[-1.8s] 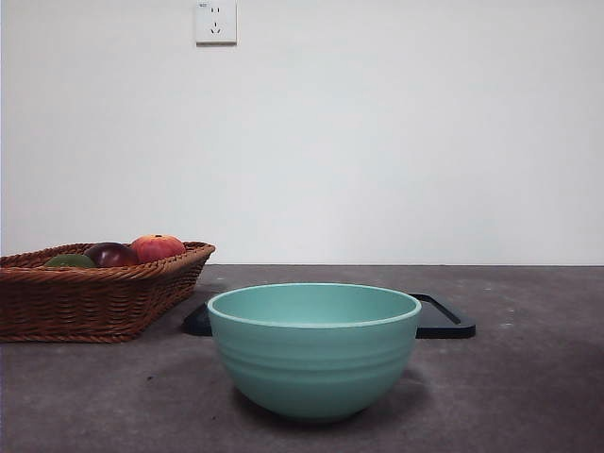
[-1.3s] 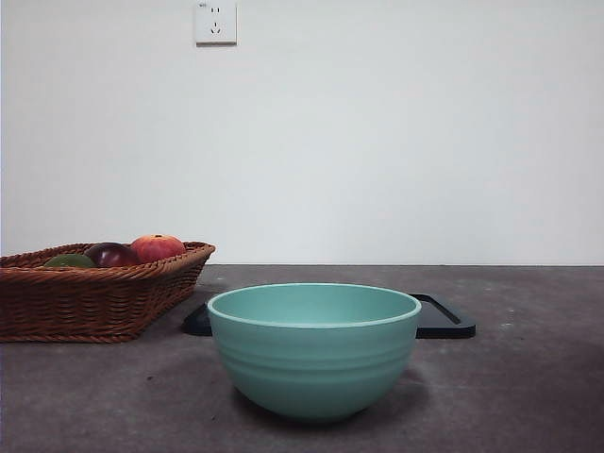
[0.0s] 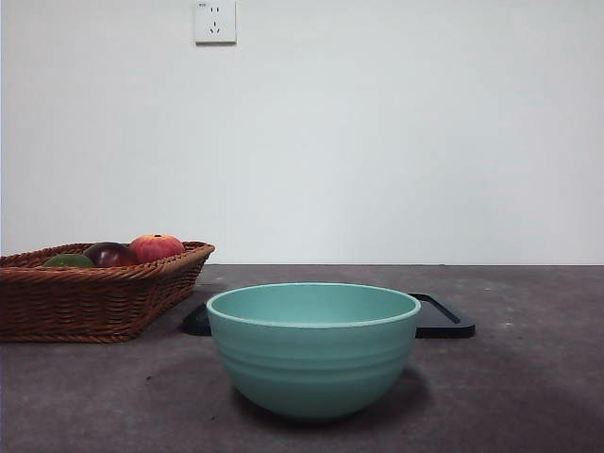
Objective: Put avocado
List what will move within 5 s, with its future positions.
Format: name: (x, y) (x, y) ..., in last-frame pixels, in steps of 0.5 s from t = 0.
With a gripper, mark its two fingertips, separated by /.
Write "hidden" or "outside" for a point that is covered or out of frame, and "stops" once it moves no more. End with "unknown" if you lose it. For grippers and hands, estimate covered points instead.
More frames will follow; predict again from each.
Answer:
green avocado: (69, 281) (69, 281) (69, 281) (69, 281) (69, 281) (69, 281) (69, 281) (69, 281) (66, 280) (67, 234) (168, 145)
left gripper: outside outside outside outside outside outside outside (22, 278)/(121, 264) (31, 302)/(101, 295) (46, 256)/(102, 249) (157, 187)/(216, 160)

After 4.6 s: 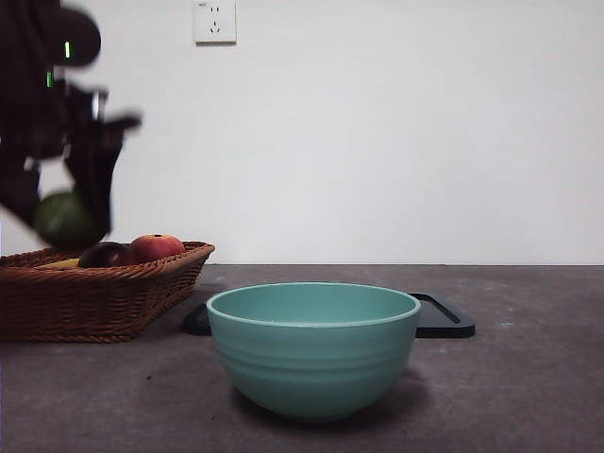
green avocado: (68, 221) (196, 127) (259, 223) (309, 308) (313, 332) (329, 335) (346, 341) (346, 341) (346, 341) (330, 337) (330, 339)
teal bowl: (313, 350) (313, 350) (313, 350) (313, 350) (314, 348) (323, 348) (334, 353) stops
left gripper: (49, 242)/(104, 235) (187, 174)/(247, 142) (242, 264)/(312, 250) (283, 342)/(362, 342) (275, 362)/(372, 352) (257, 267)/(378, 225) outside outside outside outside outside
right gripper: outside outside outside outside outside outside outside (514, 0)/(565, 51) (401, 116)/(491, 161) (368, 252)/(465, 272) (385, 336)/(444, 337)

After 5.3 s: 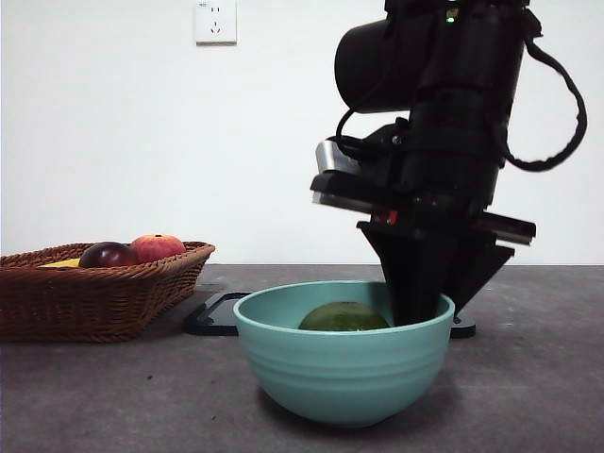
green avocado: (343, 344) (341, 236) (323, 263) (318, 281) (315, 283) stops
teal bowl: (343, 351) (338, 238) (323, 264) (319, 282) stops
right gripper: (413, 347)/(428, 344) (388, 236)/(397, 239) (367, 264)/(374, 268) (349, 235)/(410, 244) (419, 61)/(513, 70) outside outside outside outside outside outside

